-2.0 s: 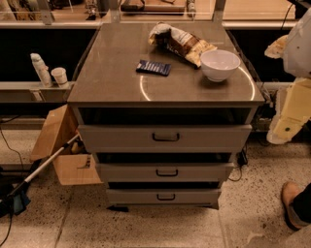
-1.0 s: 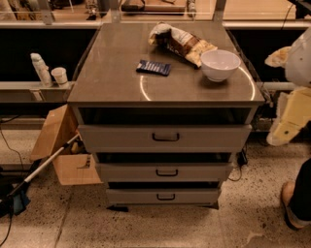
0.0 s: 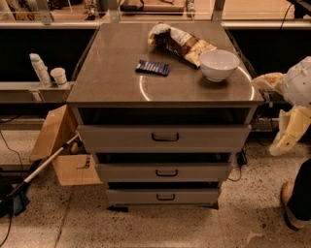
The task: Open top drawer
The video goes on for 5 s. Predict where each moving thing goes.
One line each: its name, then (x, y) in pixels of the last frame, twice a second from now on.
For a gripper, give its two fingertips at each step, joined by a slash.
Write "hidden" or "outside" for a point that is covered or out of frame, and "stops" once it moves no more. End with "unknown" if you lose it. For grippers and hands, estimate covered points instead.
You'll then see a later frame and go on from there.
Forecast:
white gripper with yellow fingers: (252, 83)/(273, 152) (250, 92)/(263, 159) (248, 101)/(254, 165) (248, 107)/(248, 170) (250, 107)/(248, 170) (250, 109)/(247, 170) (251, 111)/(248, 170) (249, 113)/(246, 169) (245, 114)/(242, 168) (235, 114)/(233, 166) (233, 116)/(230, 166)

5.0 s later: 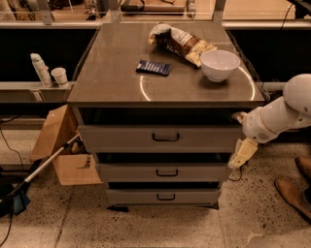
grey drawer with black handle: (165, 132) (165, 132) (165, 132) (165, 134) (165, 136) (165, 139) (164, 141) stops
white gripper with yellow fingers: (233, 116)/(230, 166) (231, 118)/(227, 163) (228, 120)/(223, 159) (226, 126)/(222, 149) (225, 133)/(223, 147) (225, 139)/(224, 149) (225, 143)/(225, 154) (228, 145)/(227, 155) (227, 144)/(226, 155) (229, 140)/(226, 153) (235, 128)/(227, 150)

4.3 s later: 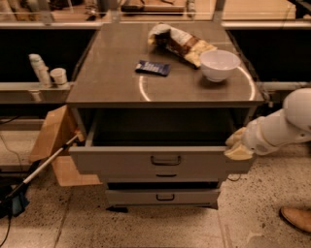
white gripper with yellow fingers: (226, 143)/(225, 154) (233, 132)/(227, 151) (240, 121)/(228, 148) (242, 115)/(232, 139) (241, 118)/(239, 123) (243, 119)/(242, 123) (243, 122)/(242, 126) (241, 125)/(239, 129) (236, 129)/(235, 134) (236, 135)/(235, 139) (236, 140)/(236, 145)

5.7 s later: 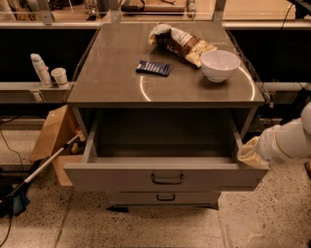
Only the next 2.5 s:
grey drawer with black handle: (166, 151) (166, 155) (166, 157) stops
white gripper with yellow fingers: (239, 153)/(238, 158) (240, 162)/(239, 167) (242, 170)/(241, 176) (243, 174)/(242, 181) (246, 166)/(241, 190) (249, 158)/(239, 199)

